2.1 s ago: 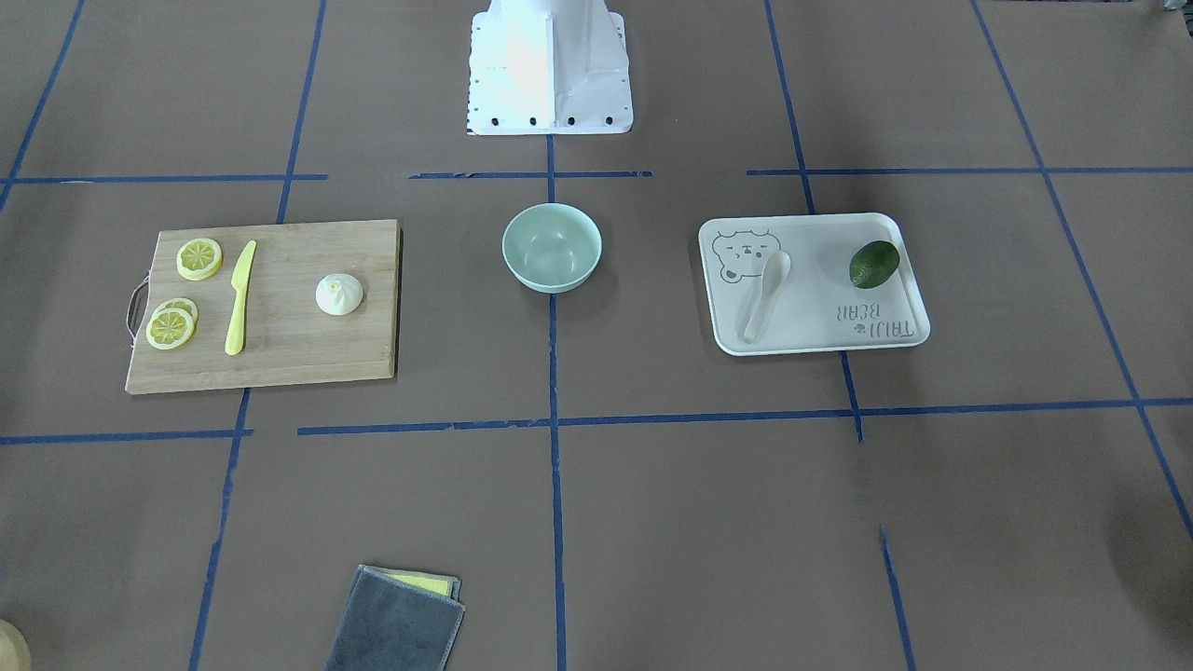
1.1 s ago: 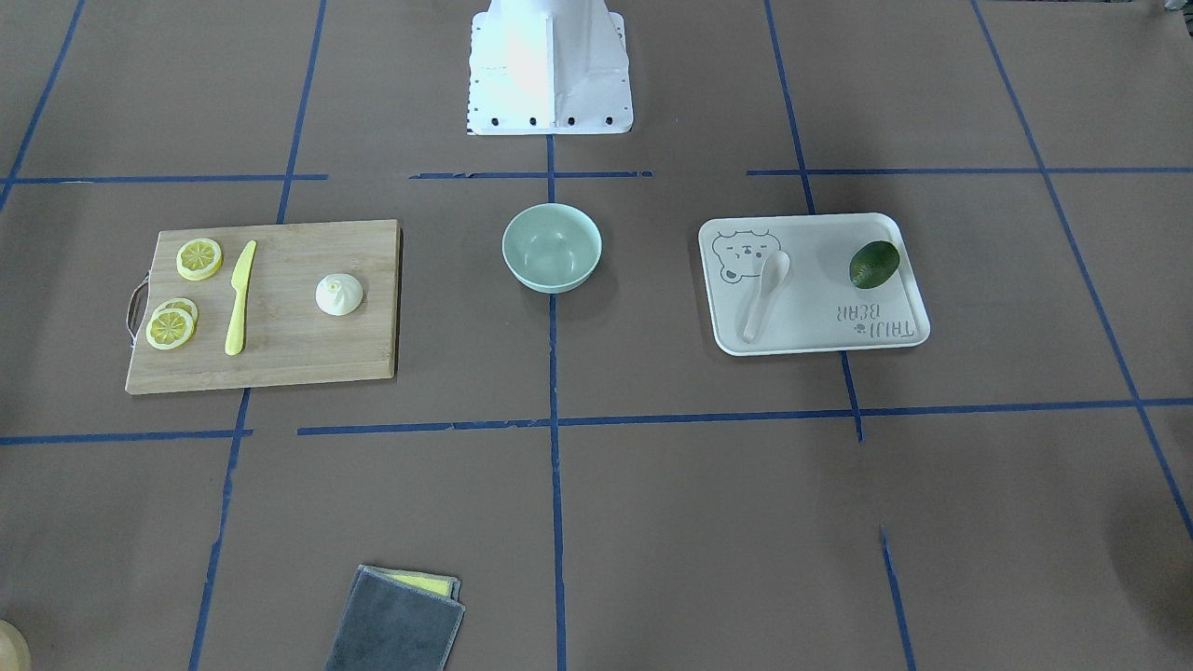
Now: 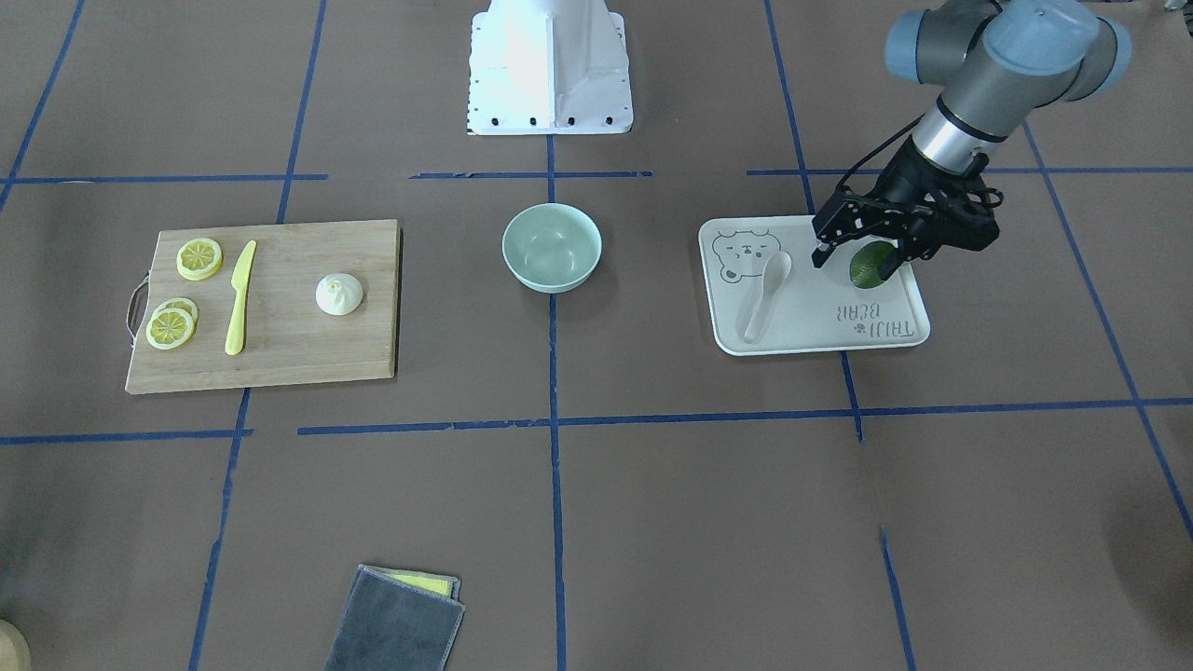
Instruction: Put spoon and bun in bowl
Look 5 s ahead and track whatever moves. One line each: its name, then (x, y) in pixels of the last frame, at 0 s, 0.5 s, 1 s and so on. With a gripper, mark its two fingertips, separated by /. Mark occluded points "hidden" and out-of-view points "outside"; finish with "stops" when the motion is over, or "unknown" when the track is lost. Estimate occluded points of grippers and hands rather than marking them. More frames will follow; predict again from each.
white spoon: (766, 293) (766, 293) (766, 293) (766, 293) (766, 293) (766, 293) (760, 290) (747, 285) (735, 280) (682, 274) (635, 268)
robot's left gripper: (880, 275)/(820, 264) (796, 287)/(736, 281) (774, 296)/(719, 294) (779, 299)/(726, 298) (778, 303)/(731, 302) (775, 305)/(735, 305) (764, 307)/(747, 306) (758, 304)/(754, 304) (755, 300)/(751, 300) (683, 292)/(679, 292) (632, 291)/(628, 292)
robot's right gripper: outside outside (70, 283)/outside (116, 280)/(40, 283) (127, 278)/(52, 280) (130, 278)/(55, 281) (130, 278)/(55, 281) (137, 278)/(63, 280) (219, 285)/(145, 286) (326, 285)/(258, 287) (366, 292)/(300, 293)

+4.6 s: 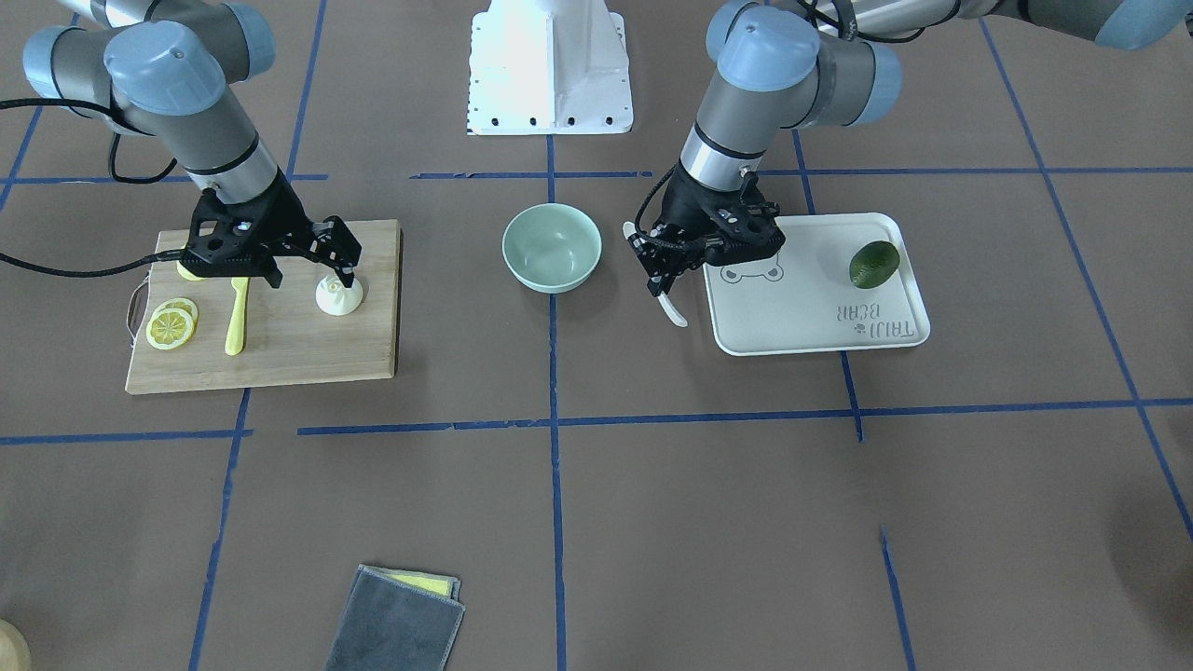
white spoon: (654, 272) (627, 267) (609, 261) (597, 256) (580, 248) (566, 256) (556, 266) stops
white bun: (339, 293) (339, 293) (340, 293) (342, 293) (338, 293) (363, 287) (395, 282) (494, 256) (547, 247) (569, 249) (576, 256)
robot's left gripper: (660, 292)/(656, 293) (627, 289)/(623, 289) (612, 281)/(609, 281) (602, 277)/(598, 278) (583, 265)/(579, 266) (579, 265)/(562, 268) (669, 266)/(608, 271) (804, 291)/(733, 292) (921, 310)/(843, 307) (997, 322)/(912, 318) (1148, 335)/(1052, 325)
robot's right gripper: (347, 287)/(279, 288) (369, 295)/(304, 295) (367, 301)/(309, 301) (347, 302)/(334, 302) (340, 298)/(332, 298) (338, 297)/(331, 297) (392, 286)/(385, 287) (503, 258)/(496, 259) (550, 236)/(543, 237) (574, 222)/(527, 229) (578, 219)/(514, 229)

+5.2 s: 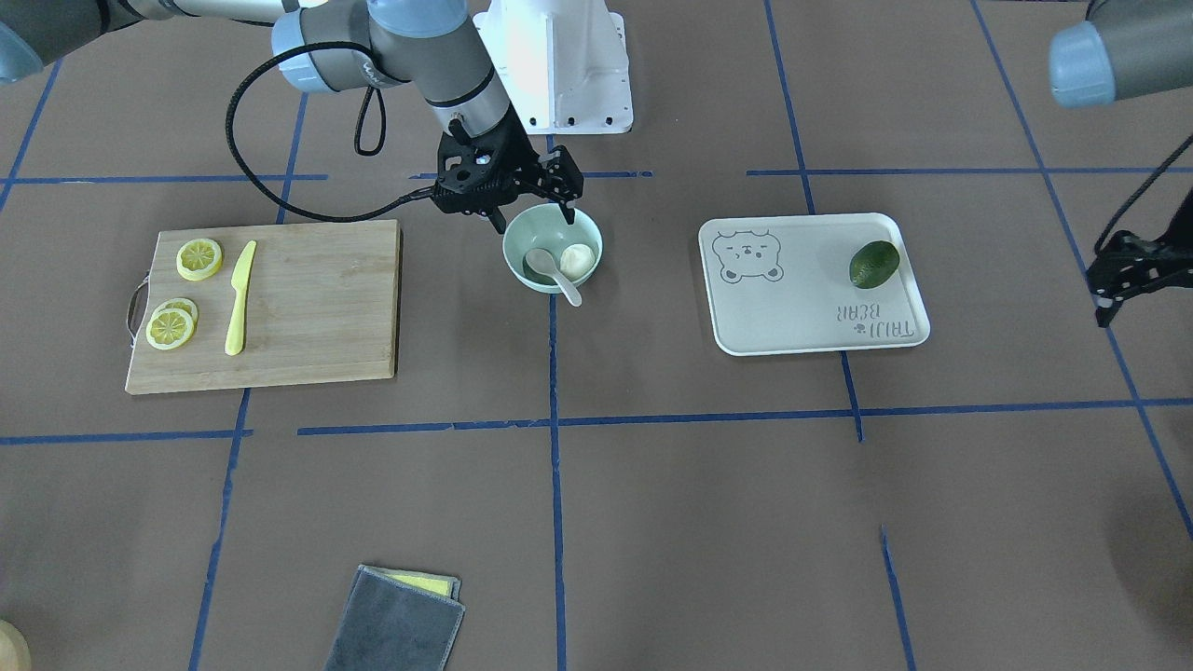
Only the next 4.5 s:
robot's left gripper: outside/(1120, 317) outside outside outside outside outside stops
robot's right gripper: (567, 224)/(503, 234) (445, 272)/(376, 281) (210, 312)/(130, 328) outside outside outside outside outside stops

